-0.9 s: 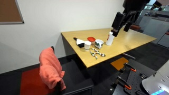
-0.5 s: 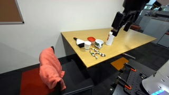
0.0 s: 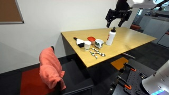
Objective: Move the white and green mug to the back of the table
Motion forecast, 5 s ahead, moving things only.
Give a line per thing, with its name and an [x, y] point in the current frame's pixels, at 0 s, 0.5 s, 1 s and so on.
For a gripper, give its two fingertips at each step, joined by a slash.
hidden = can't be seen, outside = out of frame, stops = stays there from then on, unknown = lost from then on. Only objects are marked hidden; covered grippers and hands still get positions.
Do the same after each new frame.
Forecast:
gripper: [118, 27]/[108, 27] [116, 32]/[107, 31] [117, 33]/[107, 31] [113, 32]/[105, 29] [108, 38]/[102, 35] [107, 42]/[101, 39] [106, 42]/[100, 39] [104, 45]/[99, 42] [103, 45]/[101, 44] [102, 45]/[101, 45] [103, 43]/[102, 43]

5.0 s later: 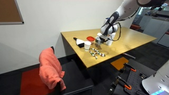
white and green mug: [100, 41] [99, 35] [96, 30] [93, 28] [93, 29] [91, 28] [92, 30] [92, 32] [93, 34] [93, 36] [93, 36]
gripper: [103, 43]/[102, 43] [103, 37]/[102, 37] [98, 31]/[98, 31] [97, 31]/[96, 31] [96, 32]/[96, 32] [93, 30]/[93, 30] [94, 31]/[94, 31] [95, 34]/[95, 34] [96, 36]/[95, 36] [96, 38]/[95, 38] [96, 39]/[95, 39]

